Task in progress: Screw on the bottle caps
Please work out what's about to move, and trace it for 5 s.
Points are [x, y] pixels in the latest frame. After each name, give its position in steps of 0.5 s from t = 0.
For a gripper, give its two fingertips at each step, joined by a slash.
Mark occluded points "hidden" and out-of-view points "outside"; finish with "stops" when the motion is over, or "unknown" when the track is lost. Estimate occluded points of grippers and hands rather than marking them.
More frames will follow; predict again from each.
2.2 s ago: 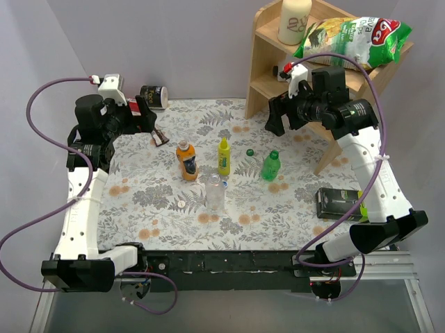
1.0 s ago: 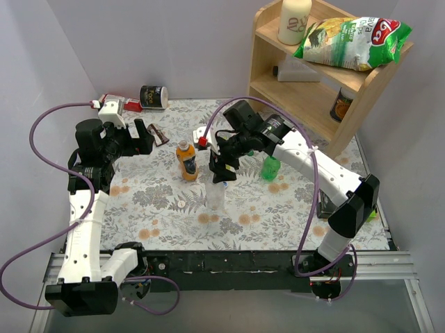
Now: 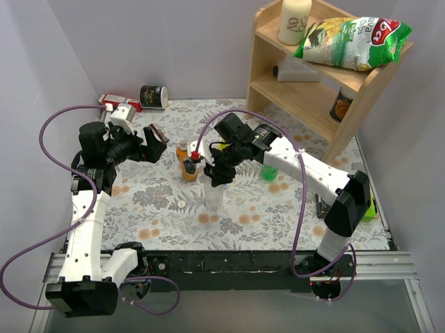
clear plastic bottle: [213, 192] [210, 170] [209, 165] [209, 164] [183, 144] [124, 103] [110, 105] [112, 106] [114, 108] stops
robot's left gripper: [144, 140]/[167, 145] [182, 165]/[189, 189] [204, 166]/[206, 190] [214, 168]/[214, 186] [195, 159]/[202, 174] [121, 112]/[139, 115] [118, 116]/[136, 117] [121, 119]/[139, 120] [123, 121]/[140, 122] stops
robot's right gripper: [212, 184]/[211, 176] [218, 160]/[217, 150] [218, 159]/[216, 148] [216, 158]/[214, 147] [241, 137]/[245, 120] [230, 179]/[225, 164] [230, 186]/[226, 178] [228, 188]/[223, 179] [227, 188]/[221, 180] [226, 187]/[221, 179] [227, 191]/[221, 182]

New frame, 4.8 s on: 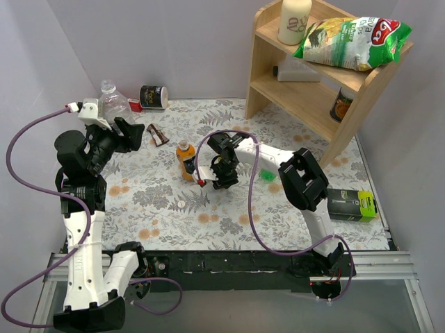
clear plastic bottle: [115, 109] [116, 109] [148, 109] [180, 179] [189, 200] [191, 201] [191, 198] [191, 191] [191, 194] stops
blue and white bottle cap: hidden hidden hidden [236, 153] [210, 184] hidden hidden hidden hidden hidden hidden
robot's left gripper: [125, 122]/[142, 124] [126, 123]/[143, 124] [153, 119]/[166, 127] [189, 177]/[193, 194] [192, 202]/[193, 219] [193, 199]/[194, 215] [193, 194]/[196, 210] [198, 188]/[203, 203] [192, 192]/[197, 206] stops
robot's right gripper: [226, 189]/[221, 180] [226, 191]/[222, 184] [225, 186]/[221, 178] [237, 161]/[236, 150] [212, 190]/[208, 180] [205, 195]/[200, 185] [202, 193]/[198, 183] [199, 183]/[198, 173] [200, 186]/[198, 177] [206, 188]/[203, 178] [205, 186]/[203, 177]

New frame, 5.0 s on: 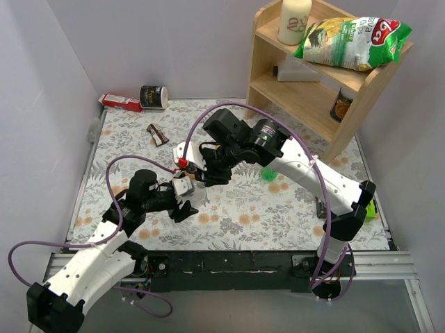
robot's left gripper: [194, 195]/[199, 209] [198, 193]/[202, 207] [200, 193]/[204, 208] [200, 196]/[203, 211] [200, 202]/[202, 217] [200, 203]/[202, 218] [200, 201]/[202, 217] [198, 200]/[200, 215] [195, 193]/[199, 208] [191, 188]/[198, 201] [187, 190]/[194, 203]
robot's right gripper: [205, 186]/[203, 177] [208, 193]/[206, 183] [211, 203]/[205, 179] [217, 196]/[210, 167] [216, 192]/[207, 171] [215, 197]/[205, 180] [214, 196]/[205, 183] [211, 193]/[205, 185] [204, 188]/[201, 179] [196, 180]/[195, 171] [199, 182]/[198, 173]

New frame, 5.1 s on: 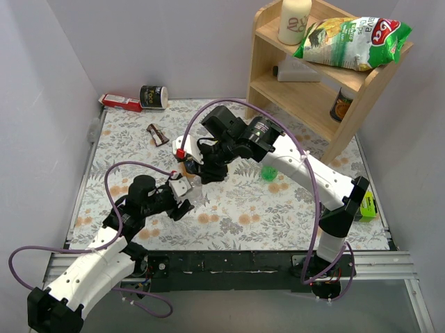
clear plastic bottle: [191, 189] [195, 195] [197, 193] [192, 186] [175, 167] [165, 157] [167, 157] [167, 155] [167, 154] [172, 163] [182, 181]
robot's left gripper: [187, 192]/[194, 204] [190, 197]/[196, 210] [193, 195]/[198, 209] [195, 192]/[199, 207] [174, 178]/[185, 187] [166, 170]/[178, 177] [168, 170]/[180, 177] [168, 168]/[180, 175] [168, 168]/[180, 175] [173, 170]/[184, 178] [180, 186]/[185, 200]
robot's right gripper: [202, 183]/[201, 174] [212, 187]/[211, 178] [215, 184]/[213, 175] [237, 176]/[234, 167] [257, 213]/[254, 206] [257, 218]/[250, 203] [254, 208]/[249, 193] [258, 218]/[251, 204] [257, 217]/[251, 207] [259, 216]/[255, 210] [229, 166]/[227, 157]

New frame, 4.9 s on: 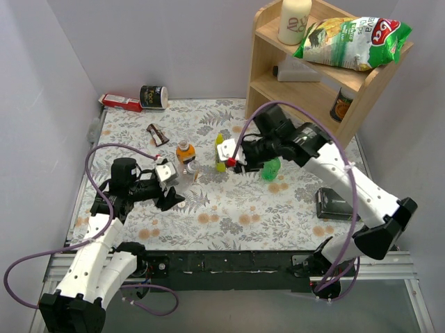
clear plastic bottle: [181, 179] [184, 188] [183, 188] [183, 188] [183, 187] [182, 187] [181, 184] [181, 180] [180, 173] [182, 174] [189, 180]
blue and white bottle cap: hidden [209, 177] [205, 171] hidden hidden hidden hidden [195, 167] hidden hidden hidden
robot's left gripper: [179, 184]/[185, 197] [182, 186]/[186, 202] [183, 186]/[187, 201] [183, 186]/[187, 202] [184, 185]/[187, 201] [184, 184]/[188, 199] [184, 181]/[189, 195] [182, 176]/[189, 190] [181, 167]/[189, 180] [181, 171]/[189, 183] [185, 179]/[192, 193]
robot's right gripper: [233, 171]/[231, 162] [213, 181]/[210, 172] [205, 178]/[202, 168] [205, 171]/[203, 162] [203, 183]/[199, 174] [201, 181]/[197, 171] [197, 179]/[193, 169] [195, 176]/[191, 167] [187, 165]/[185, 156] [189, 167]/[190, 158] [203, 176]/[203, 168]

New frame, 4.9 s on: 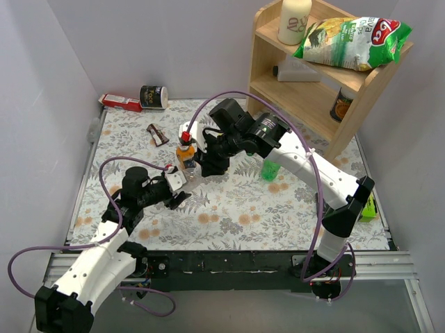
clear plastic bottle: [188, 180] [192, 182] [192, 185] [197, 185] [196, 189] [195, 187] [194, 183] [195, 181] [199, 184] [198, 191] [197, 192]
robot's left gripper: [185, 179]/[192, 192] [187, 183]/[193, 197] [195, 177]/[200, 192] [196, 188]/[200, 202] [197, 190]/[199, 205] [197, 190]/[199, 205] [193, 180]/[198, 194] [191, 176]/[197, 189] [196, 188]/[199, 202] [198, 193]/[198, 208] [198, 193]/[198, 207]
robot's right gripper: [202, 175]/[203, 167] [207, 178]/[207, 170] [203, 192]/[201, 169] [221, 185]/[216, 159] [217, 187]/[209, 169] [214, 184]/[210, 174] [206, 171]/[204, 163] [202, 166]/[203, 156] [228, 182]/[222, 159] [219, 192]/[209, 173] [216, 185]/[212, 177]

